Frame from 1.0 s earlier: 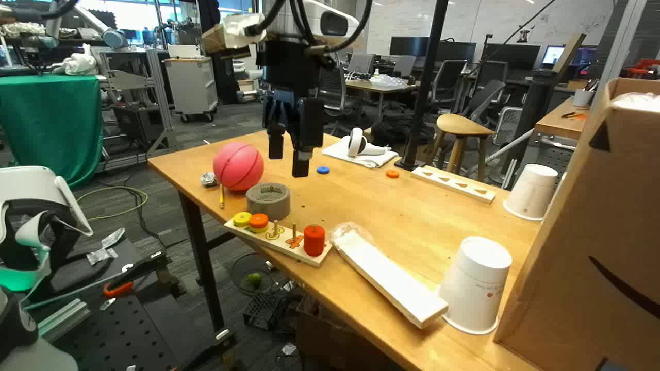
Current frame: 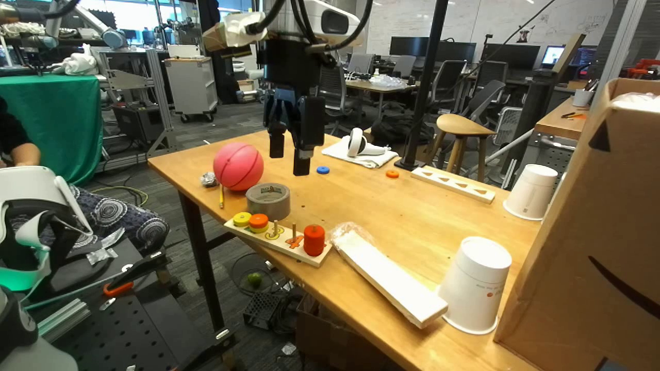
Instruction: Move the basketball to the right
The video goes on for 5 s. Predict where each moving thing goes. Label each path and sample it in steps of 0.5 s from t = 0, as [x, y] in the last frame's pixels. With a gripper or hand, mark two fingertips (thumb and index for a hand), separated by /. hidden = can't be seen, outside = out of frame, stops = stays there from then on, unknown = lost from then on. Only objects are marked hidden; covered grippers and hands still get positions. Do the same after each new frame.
pink basketball: [238, 167] [238, 167] [238, 167] [238, 167] [238, 167] [238, 167] [238, 167] [252, 171] [307, 173] [367, 178] [437, 187]
grey tape roll: [268, 201] [268, 201] [268, 201] [268, 201] [268, 201] [268, 201] [268, 201] [269, 201] [282, 206] stops
human hand: outside outside outside [10, 112]/[22, 119] [40, 127]/[64, 131] [63, 151]/[85, 151] [75, 162]/[98, 163] [43, 155]/[69, 157] outside [4, 138]/[26, 142] [9, 147]/[35, 148]
gripper: [302, 175]/[278, 159] [302, 175]/[278, 159] [296, 176]/[272, 161] [243, 152]/[220, 143] [173, 132]/[146, 124] [164, 141]/[128, 135] [169, 159]/[128, 152] [231, 166]/[194, 162] [311, 130]/[273, 137] [312, 122]/[272, 130] [312, 122]/[273, 130]

